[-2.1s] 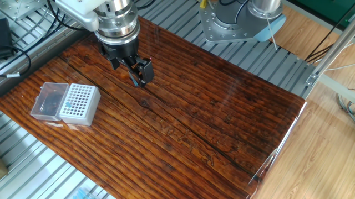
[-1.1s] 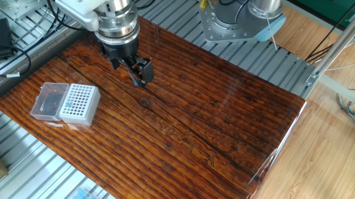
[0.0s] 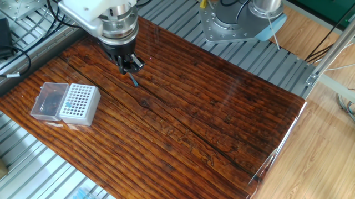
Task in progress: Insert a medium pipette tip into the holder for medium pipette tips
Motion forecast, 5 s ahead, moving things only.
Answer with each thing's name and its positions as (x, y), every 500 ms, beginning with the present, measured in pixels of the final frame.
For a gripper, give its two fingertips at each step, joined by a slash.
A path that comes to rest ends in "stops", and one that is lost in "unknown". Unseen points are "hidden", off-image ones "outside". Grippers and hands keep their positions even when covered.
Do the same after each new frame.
gripper: (125, 71)/(125, 71) (126, 72)/(126, 72) (134, 73)/(134, 73) (135, 60)/(135, 60) (136, 59)/(136, 59) (135, 58)/(134, 58) (130, 55)/(130, 55) (135, 53)/(132, 53) (132, 53)/(132, 53) (139, 55)/(135, 56) (138, 45)/(134, 46)

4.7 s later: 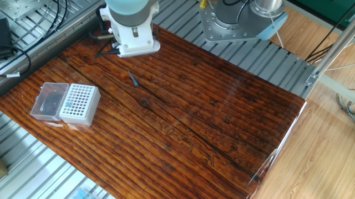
gripper: (138, 52)/(134, 53) (138, 48)/(134, 49) (135, 60)/(128, 62) (135, 69)/(127, 71) (135, 72)/(126, 73) (141, 74)/(129, 76) (142, 69)/(130, 72) (141, 73)/(128, 75) (136, 75)/(124, 77) (135, 74)/(123, 77) (139, 74)/(126, 77)

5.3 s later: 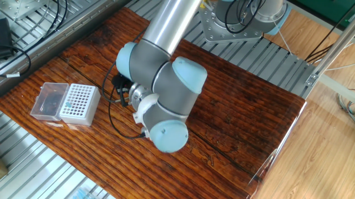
gripper: (138, 71)/(126, 74) (140, 75)/(127, 79) (138, 76)/(126, 80) (138, 75)/(127, 79) (139, 76)/(127, 80) (139, 80)/(128, 84) stops

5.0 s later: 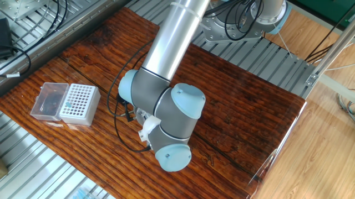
gripper: (140, 78)/(129, 82) (141, 78)/(131, 82) (140, 78)/(130, 82) (139, 78)/(132, 81) (137, 79)/(135, 80) (135, 79)/(135, 79) (134, 78)/(134, 78) (144, 79)/(144, 79) (150, 79)/(149, 79) (147, 76)/(147, 76) (143, 77)/(142, 77)

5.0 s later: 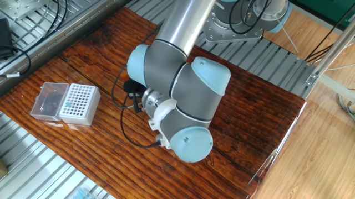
gripper: (142, 76)/(142, 76) (136, 69)/(136, 69) (129, 61)/(128, 61) (134, 64)/(134, 64) (133, 67)/(133, 67) (129, 70)/(128, 70) (135, 76)/(134, 76) (136, 79)/(136, 79) (146, 90)/(146, 90) (135, 96)/(135, 96) (115, 106)/(114, 105)

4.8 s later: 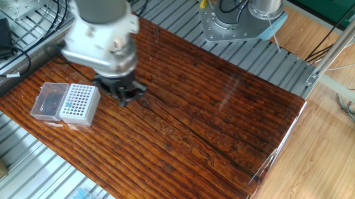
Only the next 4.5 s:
blue pipette tip: hidden (112, 111) (103, 110) (93, 105) (82, 100) (73, 95) (70, 97) (68, 96) stops
gripper: (126, 102)/(126, 102) (111, 107)/(111, 107) (107, 109)/(106, 109) (90, 101)/(90, 101) (75, 94)/(75, 94) (73, 92)/(72, 92) (69, 94)/(69, 94) (68, 93)/(67, 93) (67, 93)/(66, 93) (67, 90)/(67, 90)

